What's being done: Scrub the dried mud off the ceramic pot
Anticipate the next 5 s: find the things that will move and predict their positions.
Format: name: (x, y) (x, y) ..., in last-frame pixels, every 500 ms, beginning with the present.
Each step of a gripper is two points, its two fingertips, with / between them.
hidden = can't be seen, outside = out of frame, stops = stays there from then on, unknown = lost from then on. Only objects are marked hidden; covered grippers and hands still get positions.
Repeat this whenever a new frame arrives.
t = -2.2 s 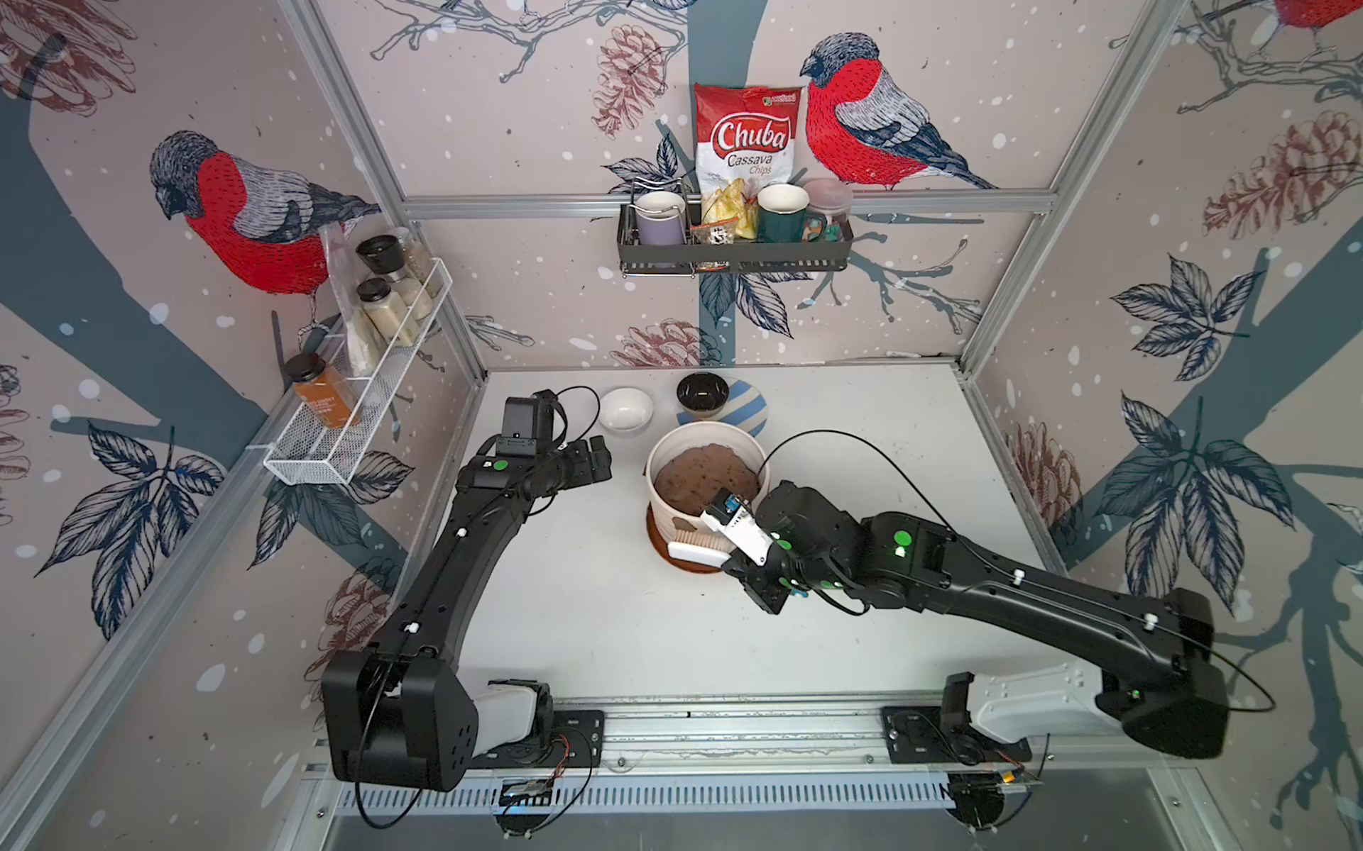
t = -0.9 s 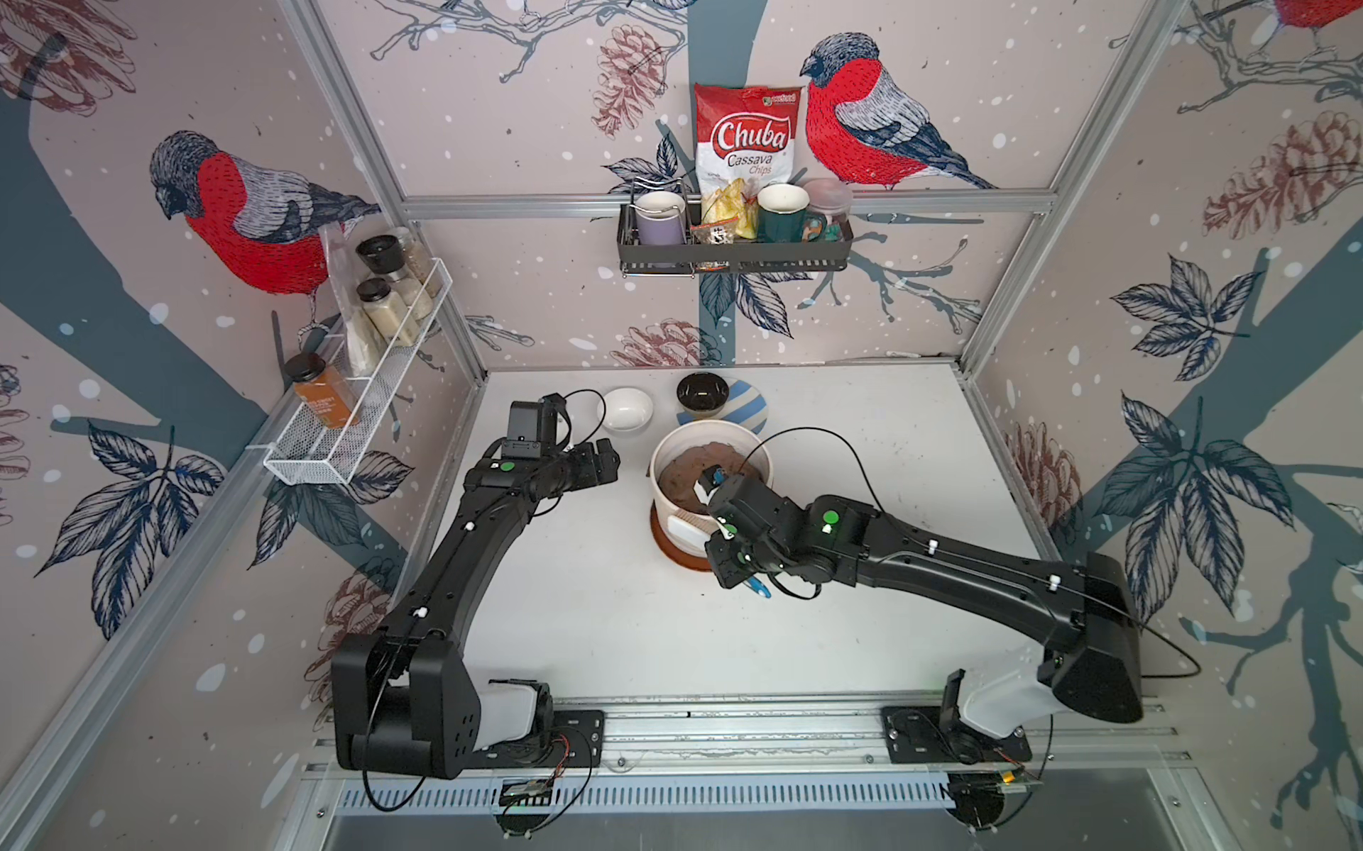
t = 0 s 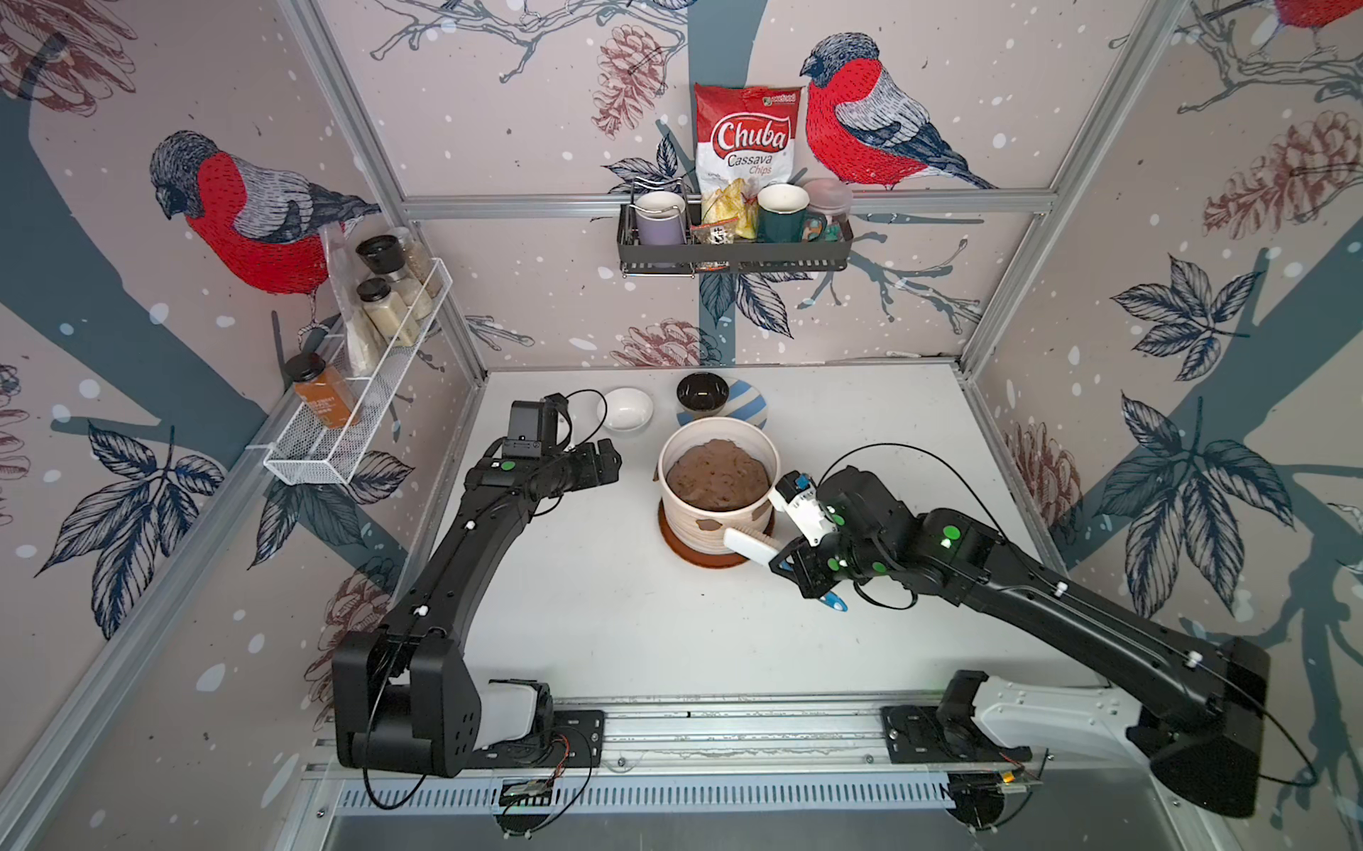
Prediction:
white and blue scrub brush: (784, 568) (782, 553) (759, 559) (752, 555) (749, 553) (777, 574) (801, 570) (831, 551) (825, 523) (809, 508) (803, 516)
round mud piece: (707, 523) (707, 523) (705, 523) (703, 523) hidden (760, 513) (763, 511) (765, 511) (765, 511) hidden hidden
robot's left gripper: (571, 470)/(619, 459) (574, 470)/(621, 460) (579, 470)/(626, 461) (580, 473)/(628, 465) (581, 472)/(629, 465) (582, 472)/(630, 465) (595, 468)/(642, 467) (675, 484)/(709, 523) (703, 486)/(714, 533) (719, 505)/(720, 518) (723, 508)/(723, 519)
robot's right gripper: (773, 566)/(776, 564) (772, 553)/(776, 550) (748, 556)/(751, 553) (741, 554)/(743, 551) (740, 550)/(743, 548) (768, 575)/(771, 574) (787, 587)/(790, 586) (839, 535)/(843, 536) (819, 522)/(820, 525) (786, 499)/(787, 502) (781, 509)/(782, 511)

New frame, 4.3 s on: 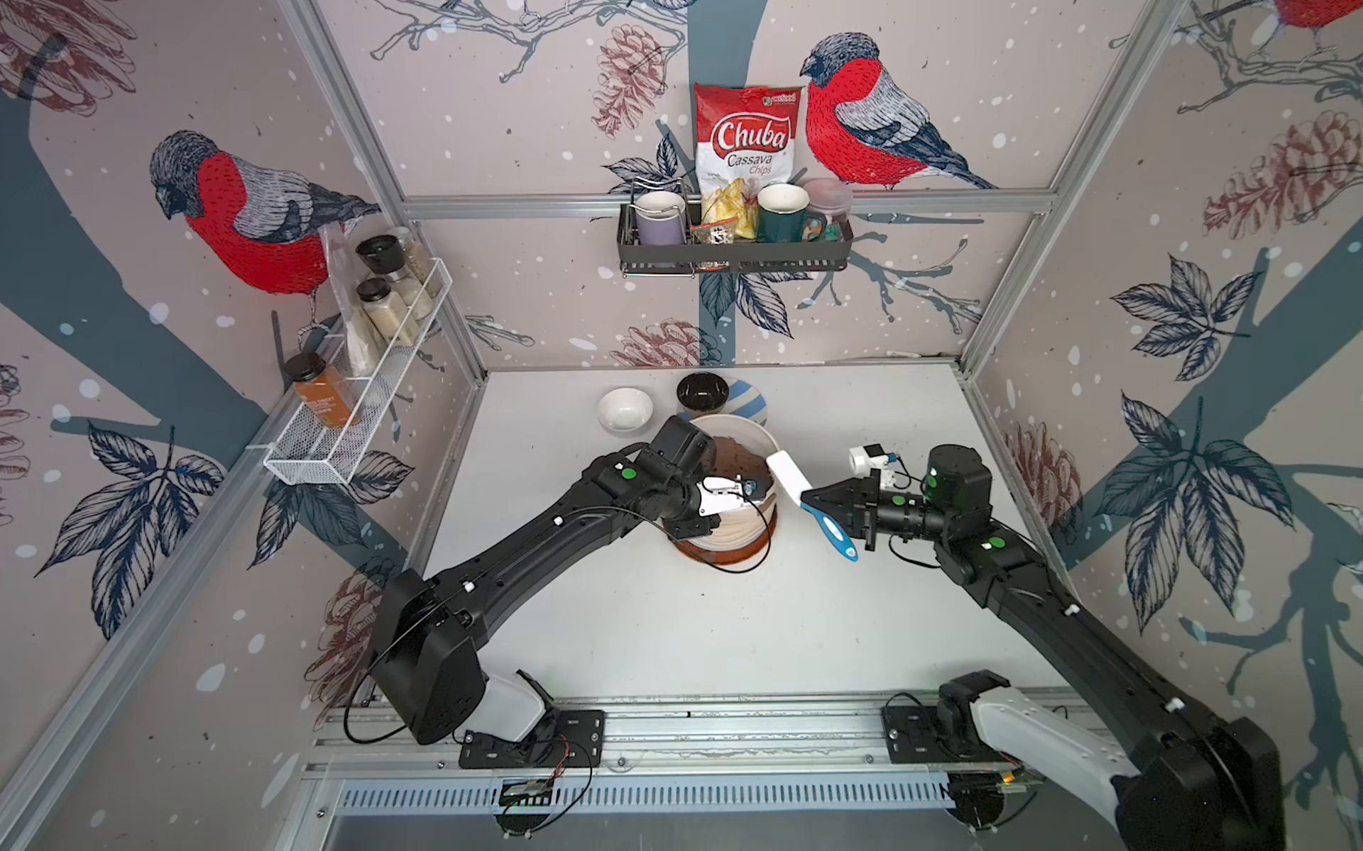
white and blue scrub brush: (811, 504) (806, 513) (800, 522) (815, 550) (840, 561) (865, 544) (883, 547) (877, 566) (837, 568) (803, 552) (786, 552)
cream ceramic pot with soil: (722, 481) (723, 482) (724, 483) (724, 483) (725, 483) (732, 482) (749, 477) (764, 472) stops
terracotta saucer: (722, 517) (722, 518) (722, 519) (722, 519) (723, 519) (730, 517) (749, 511) (766, 506) stops
heart-shaped mud piece: hidden hidden hidden hidden hidden hidden hidden hidden (742, 514) (738, 511) (713, 523)
robot's left gripper: (716, 499)/(718, 520) (721, 508)/(721, 519) (729, 514)/(730, 520) (731, 515)/(731, 521) (734, 514)/(735, 521) (741, 513)/(742, 519) (786, 504)/(788, 507) (815, 477)/(819, 479) (819, 461)/(838, 464) (700, 453)/(733, 454) (616, 471)/(654, 468)
robot's right gripper: (802, 498)/(803, 501) (780, 504)/(781, 507) (790, 517)/(791, 519) (808, 545)/(809, 546) (828, 552)/(830, 554) (864, 531)/(867, 532) (872, 533)/(875, 534) (872, 566)/(875, 566) (819, 569)/(822, 567) (794, 547)/(797, 545) (778, 543)/(781, 540)

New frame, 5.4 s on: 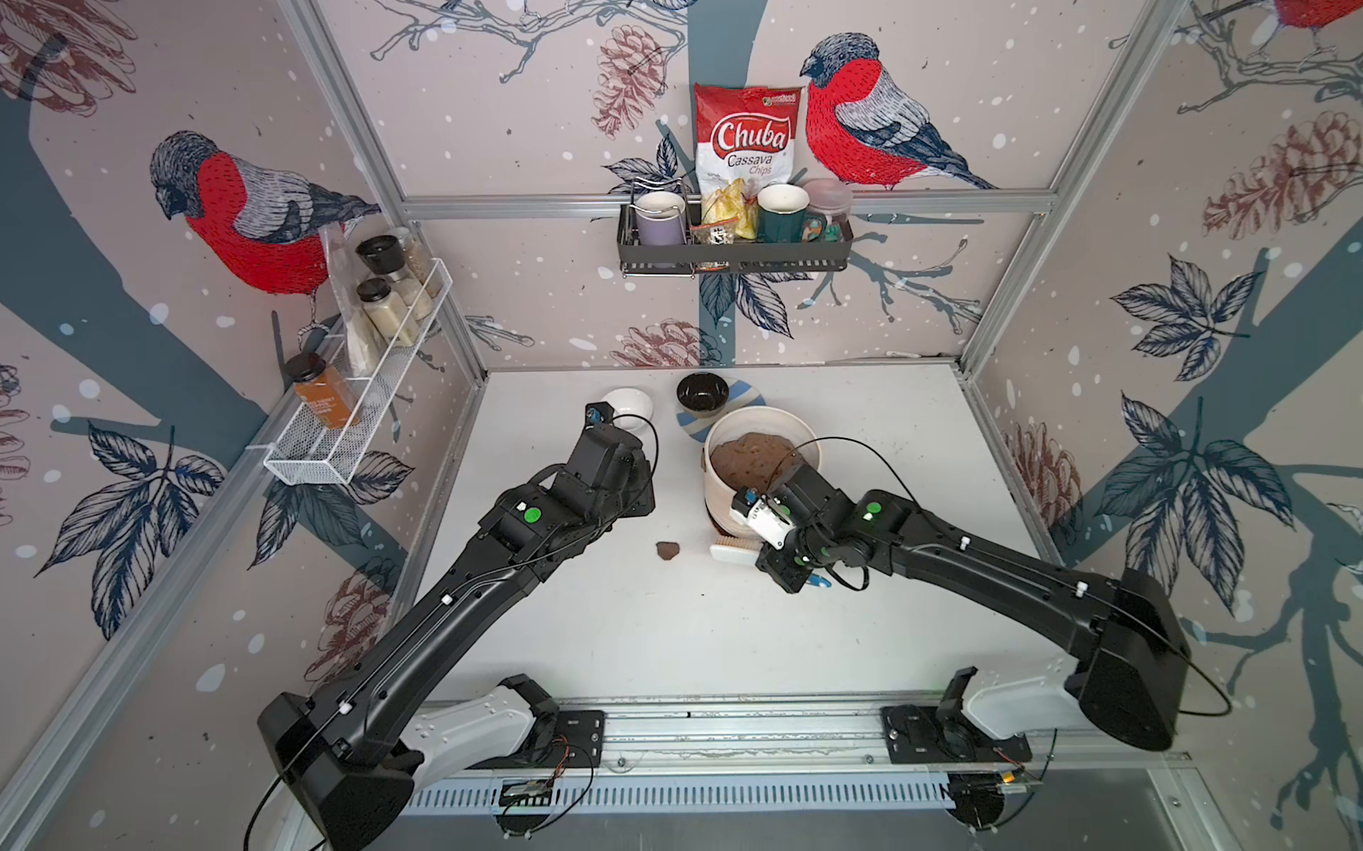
white and blue scrub brush: (769, 564) (807, 542) (871, 494) (879, 503) (876, 507) (873, 509) (863, 523) (833, 540) (788, 515) (773, 490) (774, 497)
cream ceramic pot with soil: (762, 472) (763, 472) (765, 472) (765, 472) (755, 473) (732, 475) (731, 472) (754, 464) stops
terracotta saucer: (762, 506) (762, 505) (762, 504) (762, 504) (754, 504) (734, 504) (733, 498) (754, 487) stops
large mud piece: hidden hidden hidden hidden hidden hidden (715, 505) (752, 496) hidden (751, 496) (750, 496)
robot's left gripper: (610, 477)/(647, 474) (654, 474)/(685, 486) (734, 499)/(740, 543) (753, 491)/(752, 524) (761, 502)/(761, 516) (767, 499)/(770, 502) (780, 472)/(785, 473) (817, 437)/(840, 437) (690, 414)/(746, 418) (587, 471)/(645, 482) (600, 465)/(656, 481)
robot's right gripper: (759, 566)/(762, 562) (804, 526)/(807, 524) (864, 485)/(866, 486) (873, 497)/(875, 498) (868, 497)/(871, 499) (864, 501)/(867, 503) (863, 509)/(866, 512) (823, 546)/(825, 547) (776, 508)/(778, 511) (764, 483)/(766, 486) (765, 494)/(766, 496)

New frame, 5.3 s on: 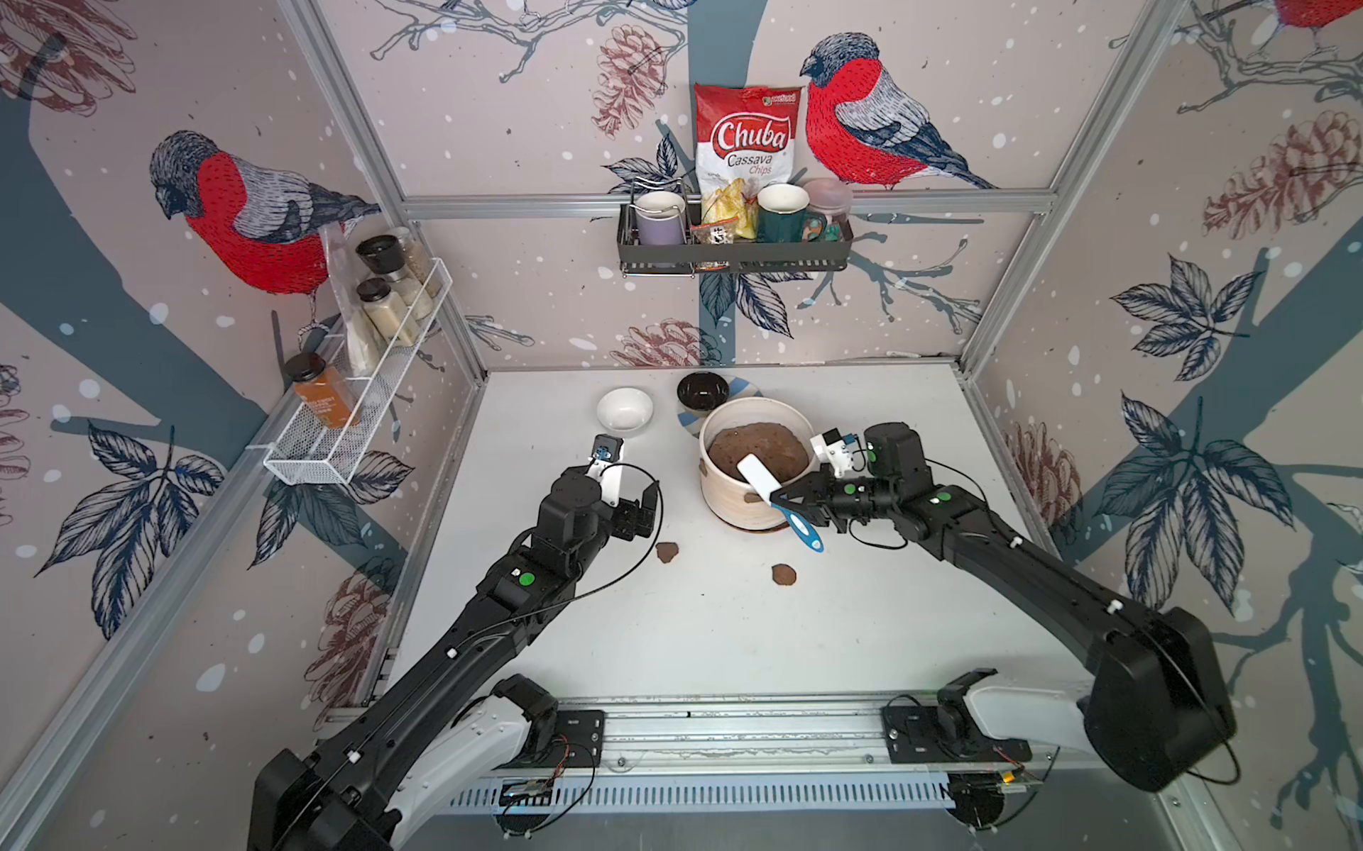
white and blue scrub brush: (779, 502) (801, 514) (822, 525) (879, 516) (931, 511) (935, 519) (918, 524) (888, 546) (856, 571) (819, 568) (787, 534)
large mud piece: (750, 496) (775, 539) (799, 583) (809, 600) stops
small mud piece: hidden hidden hidden hidden hidden hidden (705, 498) (723, 509) (752, 519) stops
robot's left gripper: (600, 467)/(655, 483) (601, 468)/(656, 485) (630, 470)/(679, 497) (720, 484)/(744, 544) (765, 464)/(786, 517) (764, 470)/(779, 501) (775, 488)/(776, 490) (793, 478)/(797, 481) (797, 461)/(801, 461) (782, 423)/(810, 420) (633, 464)/(689, 455)
robot's right gripper: (772, 500)/(774, 502) (784, 542)/(787, 544) (802, 541)/(804, 542) (873, 495)/(876, 497) (937, 499)/(941, 500) (927, 506)/(931, 507) (913, 511)/(917, 512) (879, 531)/(882, 532) (846, 568)/(849, 569) (812, 565)/(815, 565) (776, 524)/(778, 525)

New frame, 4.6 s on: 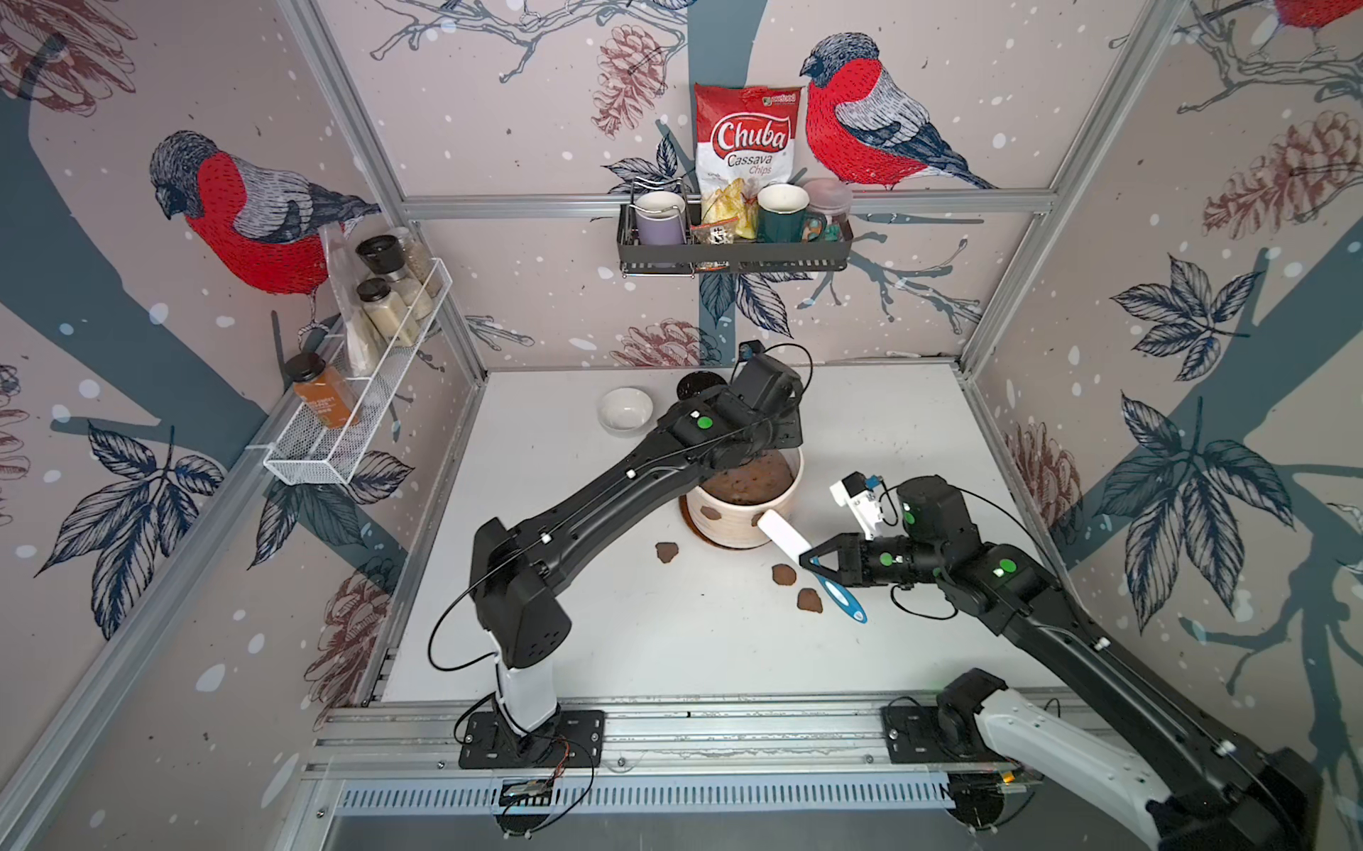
white and blue scrub brush: (811, 566) (782, 525) (784, 536) (790, 562) (789, 569) (749, 527) (738, 532) (737, 548) (744, 592) (764, 553) (757, 539)
small mud piece: (758, 519) (758, 521) (757, 537) (754, 575) (760, 579) (760, 579) (760, 579) (760, 579) hidden (760, 579) (760, 579)
robot's left gripper: (759, 420)/(795, 417) (616, 478)/(673, 468) (583, 498)/(640, 484) (587, 497)/(644, 484) (596, 483)/(653, 474) (552, 494)/(605, 473) (546, 504)/(600, 489) (549, 504)/(603, 491) (551, 504)/(604, 491) (556, 504)/(609, 492) (571, 504)/(622, 491)
robot's right gripper: (802, 560)/(804, 560) (772, 522)/(774, 523) (773, 531)/(774, 532) (783, 563)/(784, 562) (779, 570)/(781, 570) (737, 523)/(739, 522) (719, 524)/(722, 524) (725, 541)/(727, 540) (734, 589)/(736, 588) (753, 553)/(756, 551) (752, 539)/(755, 537)

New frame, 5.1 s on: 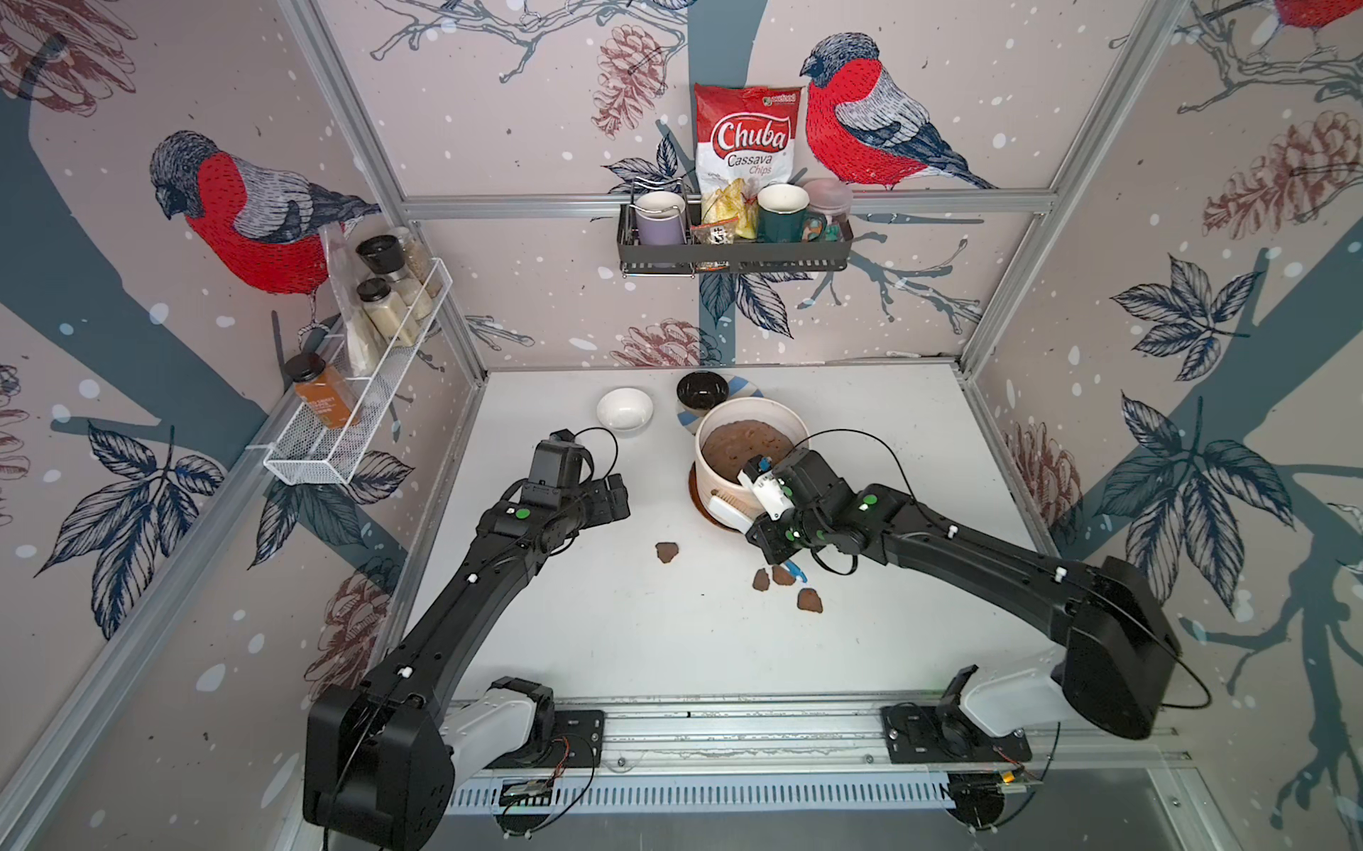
white and blue scrub brush: (756, 538) (745, 566) (765, 555) (894, 455) (895, 505) (859, 518) (843, 521) stops
robot's right gripper: (749, 537)/(752, 535) (736, 567)/(739, 565) (756, 551)/(759, 548) (886, 449)/(890, 450) (891, 497)/(894, 499) (850, 516)/(853, 517) (831, 487)/(875, 501) (926, 451)/(979, 480) (929, 482)/(981, 507) (899, 475)/(951, 488) (899, 474)/(951, 487)

